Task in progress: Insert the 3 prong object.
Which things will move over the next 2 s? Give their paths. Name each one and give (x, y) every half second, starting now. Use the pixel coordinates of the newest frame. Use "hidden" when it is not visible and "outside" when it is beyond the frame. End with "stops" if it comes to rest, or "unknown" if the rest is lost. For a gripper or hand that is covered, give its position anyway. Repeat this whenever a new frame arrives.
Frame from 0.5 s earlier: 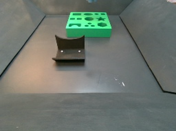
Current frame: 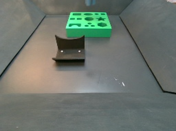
blue three-prong peg: (90, 2) (86, 6) (91, 10) (92, 12) (89, 12)

